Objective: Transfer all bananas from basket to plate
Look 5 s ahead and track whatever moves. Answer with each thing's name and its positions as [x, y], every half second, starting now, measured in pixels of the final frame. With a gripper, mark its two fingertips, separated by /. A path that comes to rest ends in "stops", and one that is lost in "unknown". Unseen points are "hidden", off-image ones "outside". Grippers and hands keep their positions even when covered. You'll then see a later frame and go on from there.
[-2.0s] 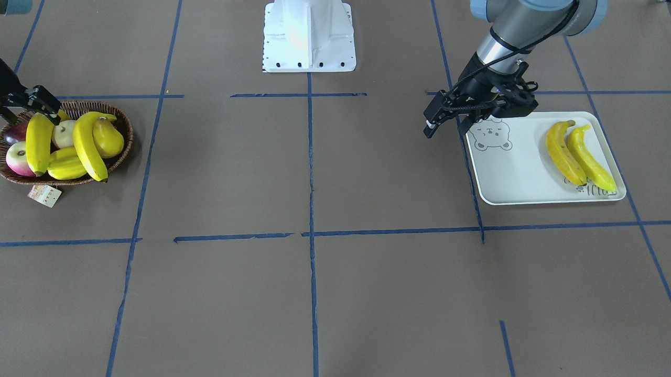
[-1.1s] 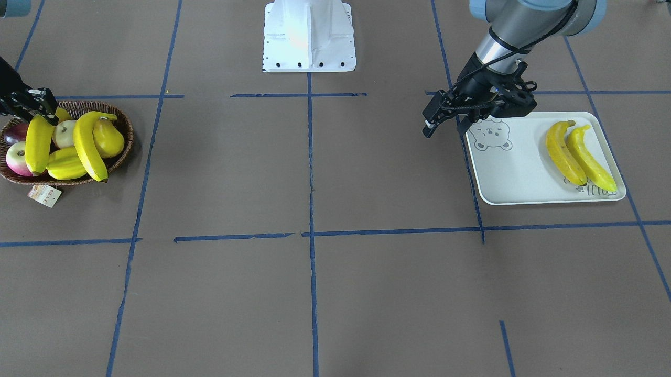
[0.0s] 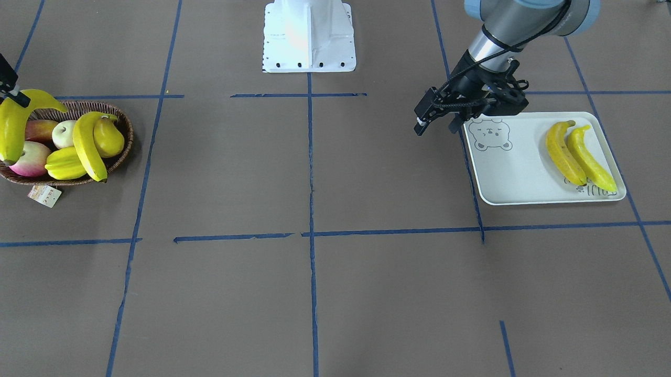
yellow banana: [15, 120] [105, 121] [196, 121] [272, 120] [290, 111] [309, 103] [311, 102] [316, 103] [325, 106] [387, 118] [485, 135]
robot's left gripper: [450, 131]/[418, 132] [422, 124]/[392, 124] [383, 107]/[355, 102] [359, 109]/[331, 101] [340, 109]/[311, 102] [330, 111]/[301, 105] [321, 108]/[295, 102] [310, 108]/[299, 105] [315, 108]/[303, 105] [387, 145]/[377, 147] [501, 158]/[493, 163]
robot's right gripper: [31, 105]/[15, 111] [107, 116]/[94, 125] [203, 111]/[190, 121] [287, 95]/[273, 105] [308, 85]/[295, 95] [311, 78]/[298, 88] [312, 76]/[299, 86] [314, 74]/[301, 84] [321, 57]/[290, 80] [312, 60]/[280, 84] [292, 77]/[259, 98]

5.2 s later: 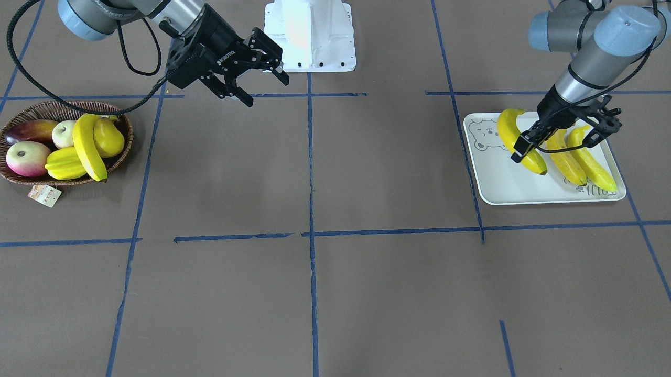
yellow banana: [519, 141] [527, 149] [535, 156] [542, 163] stops
robot's left gripper: [522, 155]/[513, 160] [548, 164]/[539, 171] [556, 163]/[537, 176] [545, 160]/[520, 173] [529, 157]/[503, 166] [521, 157]/[495, 166] stops
robot's right gripper: [288, 83]/[255, 103] [285, 89]/[252, 107] [282, 91]/[248, 109] [232, 108]/[198, 122] [150, 104]/[115, 117] [98, 108]/[67, 119] [89, 119]/[58, 127] [96, 123]/[67, 130] [97, 126]/[73, 132] [97, 127]/[75, 133] [94, 130]/[82, 133]

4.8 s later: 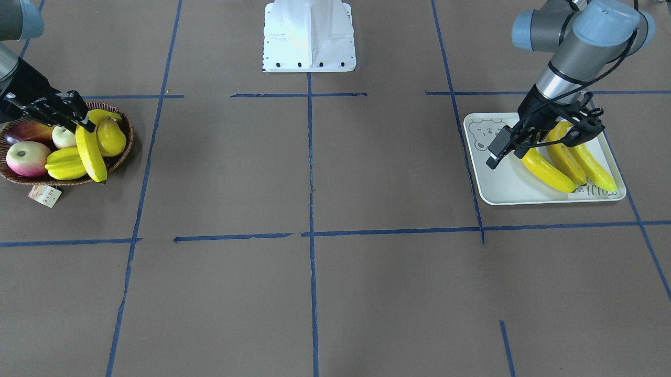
yellow banana: [90, 145] [101, 141] [112, 137] [142, 133] [245, 127] [301, 122] [312, 117] [323, 112] [336, 117] [349, 123] [405, 134]
robot's left gripper: [516, 157]/[490, 166] [517, 158]/[491, 167] [514, 157]/[488, 166] [478, 157]/[450, 161] [415, 143]/[386, 144] [366, 121]/[336, 118] [348, 114]/[317, 110] [341, 113]/[311, 109] [325, 113]/[314, 112] [330, 116]/[320, 115] [412, 149]/[402, 151]
robot's right gripper: [95, 130]/[81, 133] [92, 127]/[80, 130] [69, 110]/[58, 115] [141, 117]/[129, 124] [256, 114]/[243, 121] [314, 94]/[299, 100] [320, 89]/[306, 96] [321, 87]/[306, 94] [322, 83]/[306, 91] [327, 65]/[291, 85] [304, 60]/[268, 79]

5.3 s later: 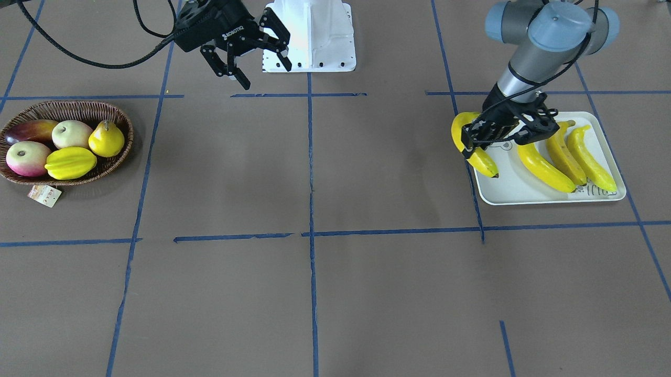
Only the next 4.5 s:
yellow banana: [471, 145] [486, 150] [502, 156] stops
robot's left gripper: [476, 153]/[466, 156] [510, 151]/[500, 155] [532, 150]/[505, 159] [586, 156]/[550, 163] outside/[658, 147] outside outside stops
robot's right gripper: [288, 71]/[250, 88] [261, 88]/[222, 102] [191, 114]/[147, 122] [42, 145]/outside outside outside outside outside stops

